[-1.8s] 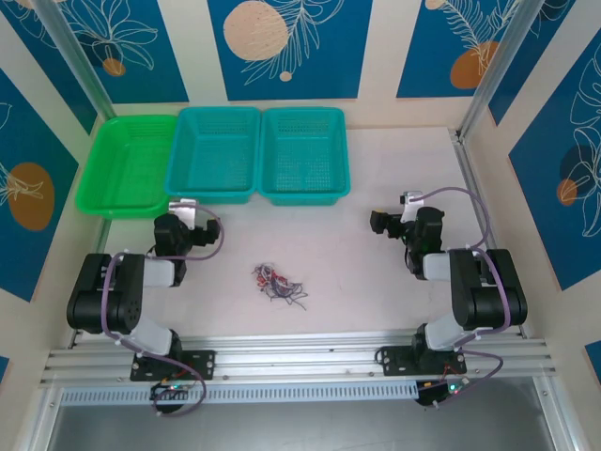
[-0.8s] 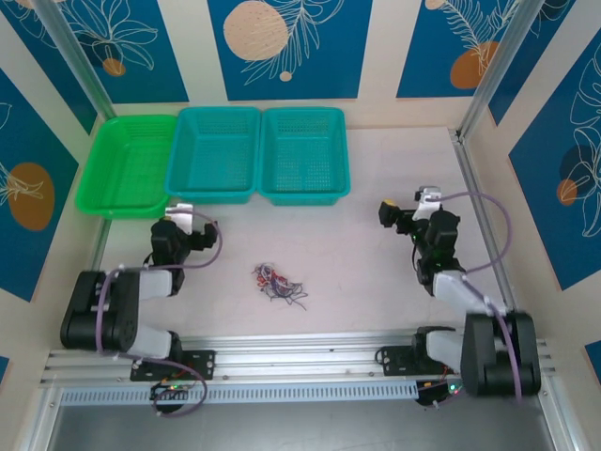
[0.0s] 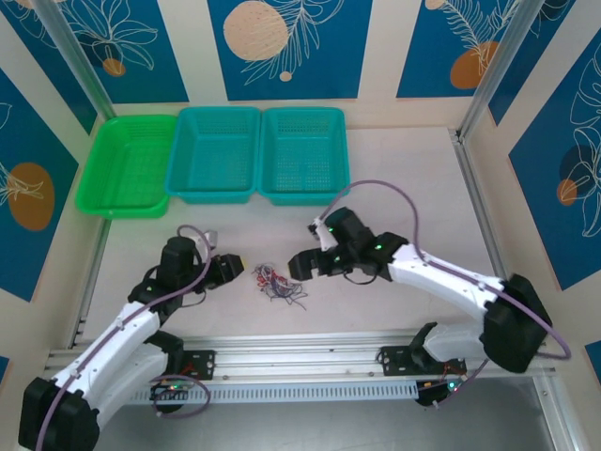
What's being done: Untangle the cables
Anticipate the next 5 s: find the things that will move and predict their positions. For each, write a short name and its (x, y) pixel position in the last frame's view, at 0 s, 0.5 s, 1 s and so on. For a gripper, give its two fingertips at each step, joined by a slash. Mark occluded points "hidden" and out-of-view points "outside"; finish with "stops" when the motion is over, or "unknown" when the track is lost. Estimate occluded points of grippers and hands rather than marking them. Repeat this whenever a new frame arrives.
red cable: (269, 279) (269, 279) (270, 271) (267, 264) (265, 263) (265, 262) (266, 261) (265, 262) (265, 264) (265, 262) (273, 257)
red cable: (271, 281) (271, 281) (271, 273) (268, 266) (266, 264) (266, 264) (267, 263) (266, 264) (266, 266) (266, 265) (282, 263)
tangled dark purple cables: (281, 287) (281, 287) (283, 281) (279, 275) (276, 275) (277, 274) (277, 273) (277, 275) (276, 277) (276, 276) (289, 272)
thin white cable: (274, 282) (274, 283) (275, 275) (272, 267) (269, 266) (270, 266) (270, 265) (270, 266) (269, 269) (270, 268) (284, 265)
robot's left gripper: (238, 266)/(245, 263) (242, 279)/(248, 274) (240, 271)/(249, 260) (248, 256)/(251, 249) (249, 250)/(250, 244) (252, 248)/(253, 244) (252, 248)/(253, 244) (251, 249)/(253, 244) (252, 245)/(252, 243) (252, 244)/(252, 244) (245, 224)/(245, 224)
robot's right gripper: (292, 270)/(317, 264) (262, 279)/(280, 268) (274, 278)/(275, 278) (270, 264)/(270, 263) (269, 265)/(270, 264) (270, 263)/(271, 263) (273, 262)/(274, 261) (269, 264)/(270, 264) (269, 267)/(270, 266) (267, 268)/(270, 265) (284, 266)/(291, 265)

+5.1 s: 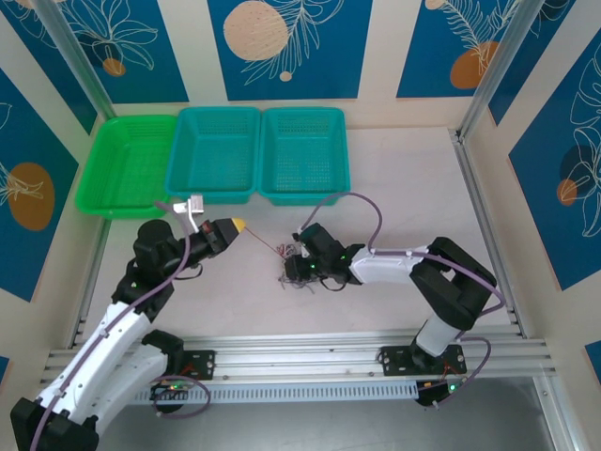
red cable: (279, 255) (246, 260) (241, 261) (271, 269) (298, 263) (310, 261) (314, 259) (318, 254) (293, 244) (280, 247) (282, 245)
red cable: (292, 262) (248, 273) (245, 269) (283, 256) (304, 254) (314, 252) (318, 248) (336, 250) (337, 253) hidden hidden
tangled dark purple cables: (297, 270) (256, 268) (251, 267) (289, 260) (310, 260) (321, 259) (325, 257) (341, 259) (341, 256) hidden hidden
thin white cable: (293, 264) (252, 268) (244, 267) hidden (313, 255) (316, 255) (320, 253) (337, 254) (336, 251) hidden hidden
robot's left gripper: (243, 222)/(243, 222) (241, 218)/(241, 218) (238, 216)/(238, 216) (156, 199)/(156, 199) (222, 243)/(223, 243) (297, 283)/(302, 290) (321, 277)/(329, 288) (313, 270)/(313, 270) (235, 241)/(235, 241) (197, 231)/(197, 231) (252, 213)/(252, 213)
robot's right gripper: (289, 268)/(297, 266) (266, 267)/(289, 248) (232, 275)/(249, 256) (272, 252)/(282, 249) (299, 245)/(303, 243) (305, 249)/(309, 248) (305, 247)/(309, 247) (327, 247)/(335, 247) (328, 252)/(341, 252) (340, 253)/(353, 255) (274, 254)/(288, 250)

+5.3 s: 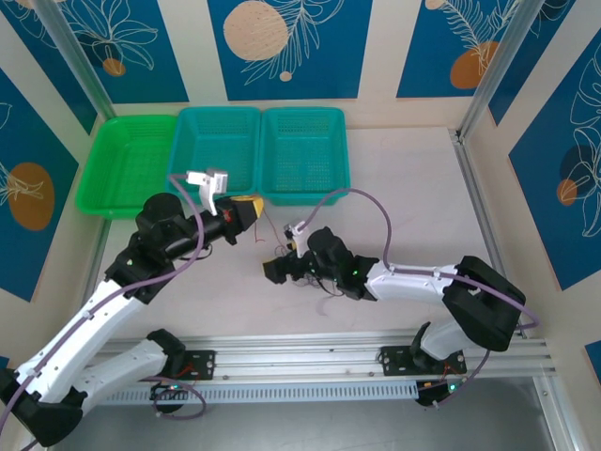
red cable: (283, 243) (275, 244) (251, 251) (226, 258) (208, 262) (215, 255) (210, 264) (188, 298) (232, 265) (254, 232) (275, 200)
red cable: (307, 267) (295, 265) (272, 265) (249, 264) (236, 262) (268, 250) (313, 235) (377, 215) (351, 224) (351, 229) (350, 235)
tangled dark purple cables: (313, 276) (297, 273) (273, 271) (250, 268) (237, 264) (265, 256) (306, 247) (365, 239) (339, 252) (340, 258) (340, 264)
thin white cable: (305, 269) (293, 267) (268, 266) (243, 266) (230, 263) (261, 252) (303, 239) (360, 223) (333, 234) (333, 240) (333, 246)
robot's left gripper: (262, 201)/(262, 201) (263, 209)/(263, 209) (186, 207)/(186, 207) (211, 243)/(211, 243) (199, 246)/(199, 246) (177, 242)/(177, 242) (156, 255)/(156, 255) (189, 262)/(189, 262) (224, 212)/(224, 212) (277, 98)/(277, 98) (297, 121)/(297, 121)
robot's right gripper: (266, 261)/(288, 245) (278, 255)/(298, 245) (324, 248)/(334, 247) (293, 263)/(312, 252) (236, 266)/(257, 251) (246, 266)/(247, 266) (348, 232)/(350, 233) (374, 231)/(375, 232) (350, 244)/(351, 245) (350, 256)/(351, 257) (352, 262)/(353, 262)

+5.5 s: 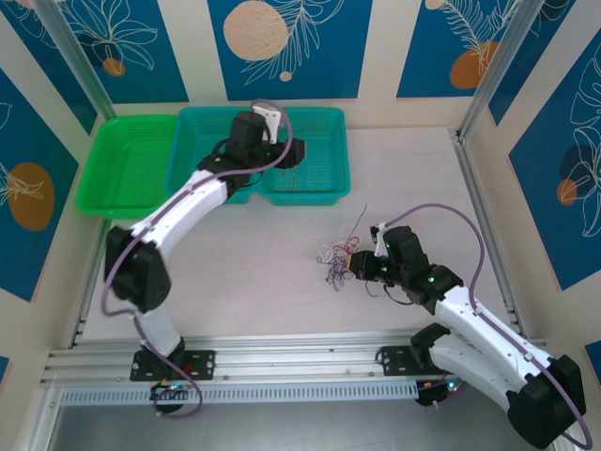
red cable: (349, 241) (313, 244) (304, 242) (331, 250) (316, 257) (312, 254) (310, 255) (305, 247) (289, 246) (269, 249) (269, 250)
tangled dark purple cables: (341, 270) (314, 274) (308, 272) (308, 263) (300, 274) (298, 274) (296, 273) (280, 262) (266, 261) (254, 262) (254, 262)
thin white cable: (332, 252) (302, 259) (300, 253) (303, 255) (295, 266) (291, 266) (290, 266) (273, 253) (260, 254) (250, 258) (250, 258)
robot's left gripper: (279, 141)/(300, 145) (281, 234)/(296, 238) (287, 260)/(287, 260) (263, 265)/(263, 265) (255, 270)/(256, 270) (253, 273)/(253, 273) (252, 271)/(252, 271) (231, 264)/(232, 264) (211, 275)/(211, 275) (218, 271)/(218, 270) (218, 272)/(219, 271)
robot's right gripper: (350, 261)/(352, 261) (319, 261)/(321, 261) (316, 253)/(317, 253) (347, 257)/(351, 259) (333, 258)/(343, 261) (314, 239)/(325, 239) (311, 241)/(316, 241) (346, 229)/(346, 229) (389, 214)/(390, 214) (297, 239)/(309, 244) (273, 245)/(283, 250)

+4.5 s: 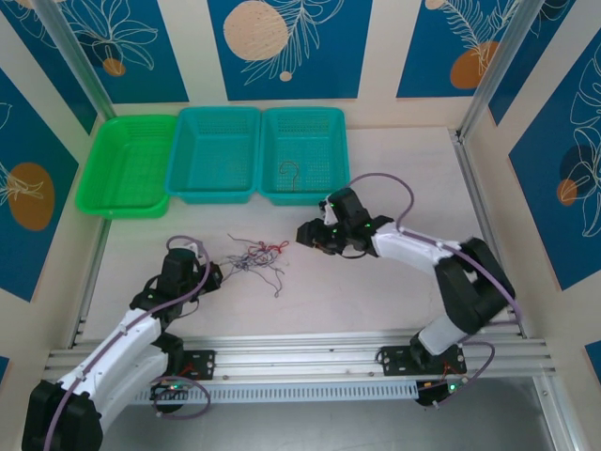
red cable: (269, 249) (269, 250) (269, 249) (275, 245) (291, 238) (307, 231) (301, 228) (307, 219) (338, 201) (345, 188) (302, 153)
tangled dark purple cables: (254, 262) (254, 262) (254, 262) (256, 263) (261, 264) (267, 266) (270, 267) (273, 268) (271, 268) (264, 269) (271, 269)
thin white cable: (250, 258) (250, 258) (250, 258) (252, 259) (256, 259) (261, 260) (264, 261) stops
robot's left gripper: (218, 271)/(218, 270) (218, 272)/(219, 271) (218, 271)/(219, 271) (218, 273)/(219, 273) (206, 278)/(206, 278) (196, 276)/(210, 270) (251, 232)/(266, 238) (291, 241)/(306, 252) (267, 247)/(268, 247) (233, 244)/(258, 244) (226, 230)/(254, 235)
robot's right gripper: (297, 239)/(309, 243) (273, 245)/(283, 250) (278, 243)/(287, 247) (282, 243)/(286, 245) (310, 243)/(310, 243) (335, 224)/(335, 225) (315, 216)/(316, 216) (312, 220)/(312, 220) (372, 191)/(372, 191) (380, 184)/(380, 184) (323, 136)/(324, 137)

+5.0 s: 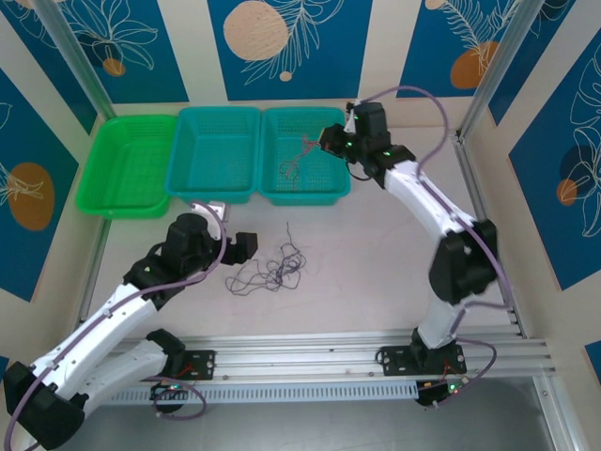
tangled dark purple cables: (271, 269) (271, 269) (271, 269) (271, 269) (271, 270) (270, 270) (286, 268) (310, 266) (310, 265) (313, 267) (315, 270)
thin white cable: (265, 265) (265, 265) (265, 265) (265, 265) (265, 266) (265, 266) (275, 265) (291, 264) stops
robot's left gripper: (226, 231)/(254, 235) (232, 246)/(258, 248) (223, 257)/(247, 253) (228, 235)/(248, 227) (231, 237)/(236, 235) (231, 231)/(231, 231) (186, 218)/(186, 218) (185, 242)/(185, 242) (157, 246)/(157, 246) (171, 280)/(182, 273) (237, 237)/(250, 242)
robot's right gripper: (323, 136)/(323, 137) (305, 145)/(322, 151) (293, 246)/(311, 245) (286, 272)/(306, 270) (283, 272)/(304, 269) (263, 270)/(287, 264) (317, 254)/(326, 256) (283, 260)/(306, 252) (293, 260)/(311, 250) (311, 253)/(312, 252) (309, 244)/(310, 244)

